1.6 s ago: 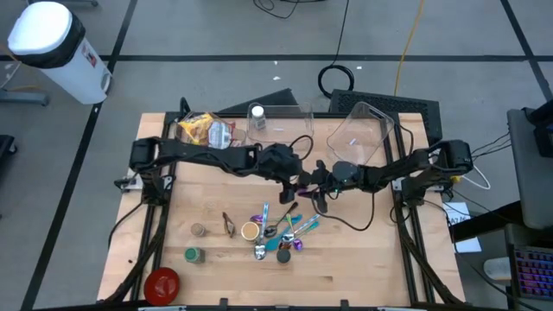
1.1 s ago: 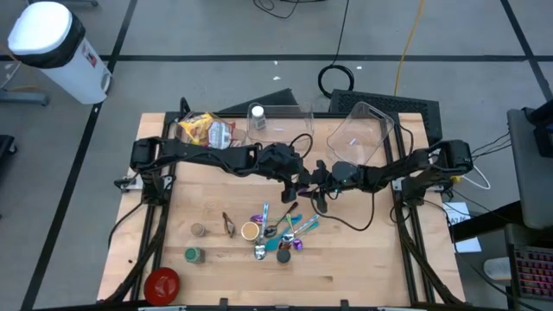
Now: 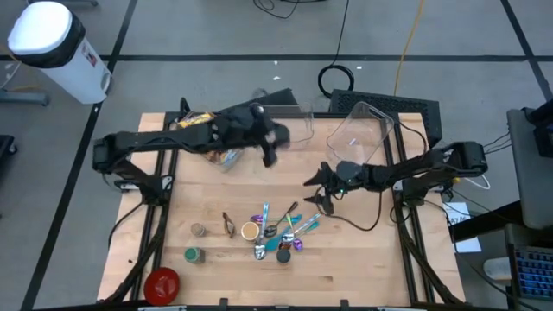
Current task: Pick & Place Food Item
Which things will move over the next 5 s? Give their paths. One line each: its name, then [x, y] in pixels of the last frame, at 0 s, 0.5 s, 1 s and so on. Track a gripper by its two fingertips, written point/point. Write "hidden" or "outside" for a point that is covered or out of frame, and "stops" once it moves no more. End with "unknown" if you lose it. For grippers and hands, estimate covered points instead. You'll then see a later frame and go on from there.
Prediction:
robot's left gripper: [284, 125]/[288, 137] [260, 107]/[268, 114] [259, 113]/[267, 119] [258, 117]/[265, 122] [257, 119]/[265, 124] [259, 121]/[268, 127] [262, 125]/[270, 132] [255, 127]/[264, 134] [254, 123]/[263, 131] [250, 141]/[256, 153] [211, 192]/[215, 205]

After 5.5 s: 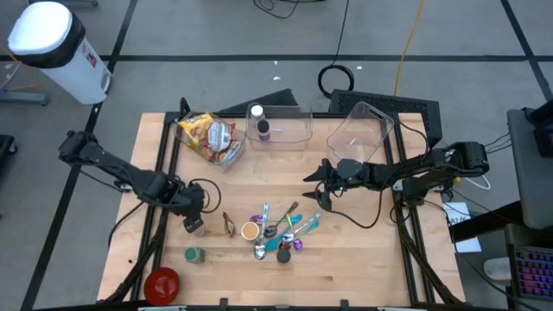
small spice jar with tan lid: [200, 230] [200, 230] hidden hidden hidden [228, 202] [260, 190] [277, 178] [280, 173] stops
robot's left gripper: [190, 209]/[197, 219] [193, 218]/[200, 228] [191, 221]/[198, 231] [192, 219]/[197, 230] [200, 209]/[204, 218] [228, 190]/[231, 201] [267, 176]/[268, 187] [279, 171]/[279, 181] [282, 165]/[282, 176] stops
robot's right gripper: [302, 194]/[302, 181] [302, 196]/[302, 183] [302, 196]/[302, 183] [302, 196]/[302, 183] [302, 197]/[302, 184] [298, 192]/[299, 179] [293, 186]/[294, 171] [289, 179]/[291, 160] [282, 187]/[281, 169] [279, 185]/[279, 169] [279, 182]/[279, 171]

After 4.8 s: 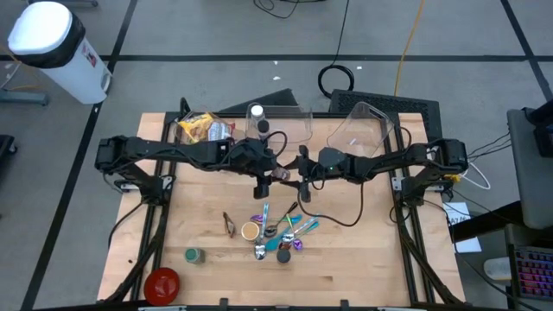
small spice jar with tan lid: [280, 175] [283, 175] [291, 161] [295, 159] [296, 163] [297, 168] [297, 167] [297, 166] stops
robot's left gripper: [281, 167]/[282, 177] [285, 160]/[285, 178] [271, 144]/[269, 166] [272, 147]/[273, 170] [291, 149]/[293, 171] [294, 154]/[294, 176] [295, 156]/[293, 178] [293, 157]/[292, 178] [288, 147]/[290, 168] stops
robot's right gripper: [279, 182]/[279, 171] [282, 180]/[282, 169] [288, 168]/[290, 157] [292, 164]/[294, 153] [290, 170]/[291, 158] stops

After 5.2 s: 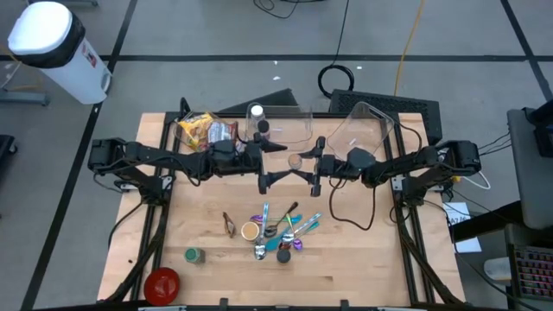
small spice jar with tan lid: [295, 162] [295, 162] [295, 162] [295, 162] [295, 162] [293, 162] [292, 163] [292, 162] [289, 158] [290, 165] [292, 175]
robot's left gripper: [287, 148]/[291, 172] [294, 148]/[297, 172] [295, 150]/[297, 175] [295, 148]/[297, 173] [295, 154]/[297, 167] [295, 151]/[297, 168] [297, 151]/[299, 173] [297, 153]/[298, 169] [294, 151]/[295, 163] [293, 160]/[295, 171] [295, 169]/[297, 180]
robot's right gripper: [289, 167]/[291, 155] [289, 167]/[291, 156] [289, 167]/[291, 156] [289, 168]/[291, 156] [289, 167]/[291, 155] [289, 169]/[290, 157] [287, 168]/[288, 156] [287, 169]/[288, 157] [291, 164]/[295, 149] [304, 161]/[308, 145] [290, 179]/[292, 163]

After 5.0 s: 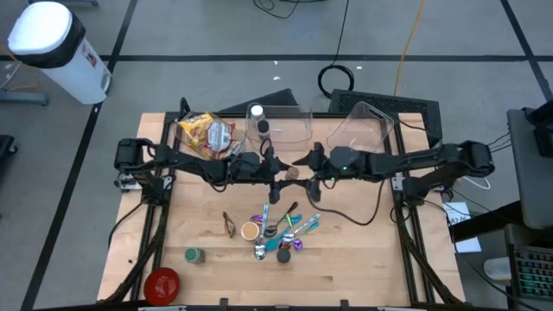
small spice jar with tan lid: [292, 175] [292, 175] [291, 175] [291, 175] [288, 164] [282, 139] [277, 122] [276, 125] stops
robot's left gripper: [295, 169]/[297, 180] [294, 169]/[296, 180] [294, 169]/[296, 180] [294, 168]/[296, 180] [286, 159]/[290, 180] [273, 150]/[277, 172] stops
robot's right gripper: [290, 179]/[292, 163] [288, 176]/[291, 161] [289, 173]/[292, 162] [288, 178]/[289, 169] [288, 174]/[289, 165] [277, 134]/[279, 126] [274, 117]/[278, 110] [272, 123]/[276, 117] [272, 120]/[277, 114] [271, 123]/[276, 117] [273, 125]/[277, 115]

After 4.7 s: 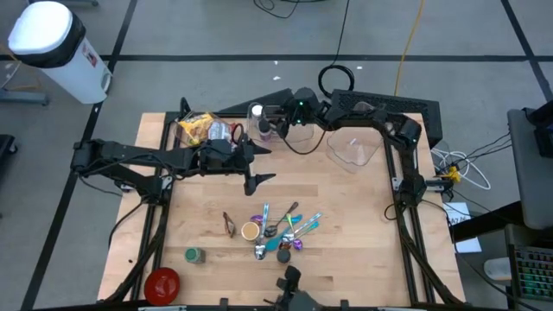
robot's left gripper: [271, 152]/[275, 174] [271, 152]/[275, 174] [270, 154]/[275, 174] [257, 179]/[260, 197] [246, 204]/[244, 223] [220, 253]/[220, 262] [188, 244]/[200, 251] [183, 244]/[202, 252] [176, 253]/[194, 260] [182, 251]/[195, 256] [182, 252]/[195, 257]
robot's right gripper: [269, 121]/[273, 113] [285, 142]/[288, 132] [304, 175]/[303, 162] [314, 168]/[314, 154] [313, 168]/[313, 154] [313, 165]/[313, 151] stops

